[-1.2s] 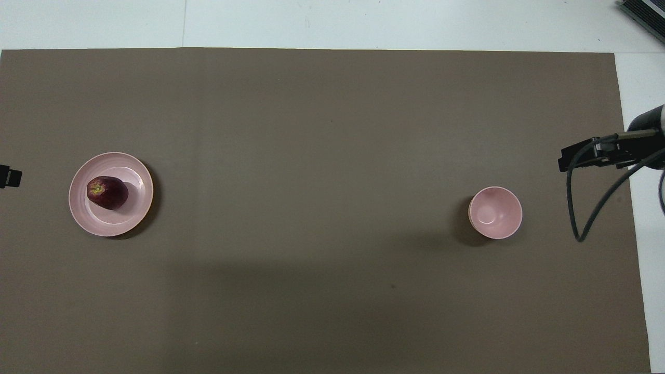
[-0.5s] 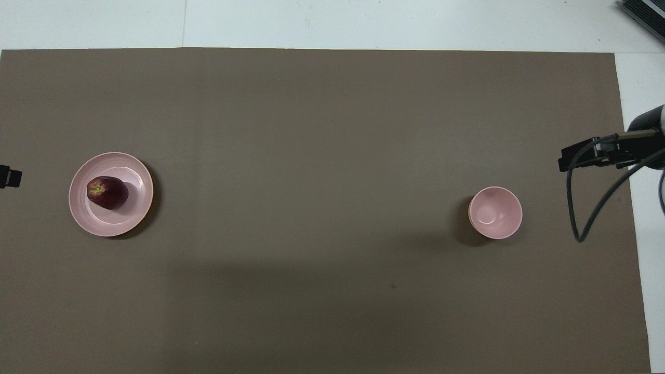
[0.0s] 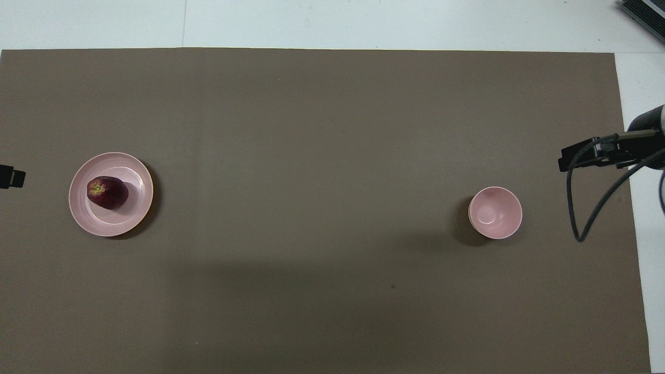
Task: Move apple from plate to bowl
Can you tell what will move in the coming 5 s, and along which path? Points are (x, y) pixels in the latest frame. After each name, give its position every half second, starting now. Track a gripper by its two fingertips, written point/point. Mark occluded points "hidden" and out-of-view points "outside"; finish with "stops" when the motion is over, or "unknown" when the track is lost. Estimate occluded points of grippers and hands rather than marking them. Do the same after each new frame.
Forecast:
dark red apple: (107, 192) (107, 192) (107, 192) (107, 192) (107, 192) (107, 192) (107, 194) (126, 193) (197, 192) (241, 194) (273, 198)
robot's left gripper: (17, 178)/outside (37, 179)/outside (75, 177)/(23, 169) (88, 182)/(41, 175) (113, 184)/(73, 179) (121, 184)/(90, 183) (119, 185)/(95, 185) (131, 180)/(106, 179) (210, 182)/(186, 185) (246, 172)/(222, 179) (285, 183)/(260, 191)
robot's right gripper: (616, 162)/(563, 165) (616, 162)/(563, 165) (616, 162)/(563, 165) (616, 162)/(563, 165) (602, 170)/(551, 174) (531, 185)/(487, 189) (466, 196)/(426, 188) (399, 216)/(367, 192) (347, 222)/(327, 184) (309, 222)/(298, 179) (298, 224)/(288, 181)

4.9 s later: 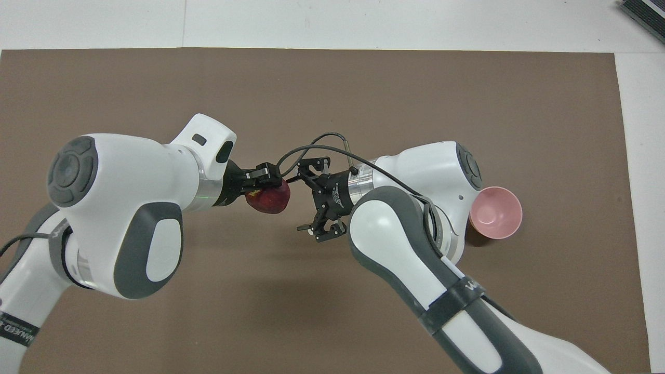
dark red apple: (268, 195) (291, 207) (289, 205) (297, 198) (325, 183) (371, 167) (447, 173) (494, 203) (495, 215) stops
robot's left gripper: (278, 180)/(253, 188) (301, 190)/(276, 197) (299, 188)/(274, 196) (305, 191)/(265, 203) (292, 206)/(250, 215) (205, 184)/(160, 183) (145, 159)/(93, 154) (71, 171)/(12, 164) (38, 181)/outside (22, 181)/outside (18, 182)/outside
robot's right gripper: (300, 226)/(289, 183) (290, 226)/(282, 181) (287, 222)/(281, 186) (294, 218)/(286, 183) (331, 196)/(320, 163) (377, 179)/(357, 151) (455, 172)/(428, 156) (502, 198)/(473, 191) (507, 209)/(478, 202) (533, 183)/(493, 177) (571, 147)/(523, 144)

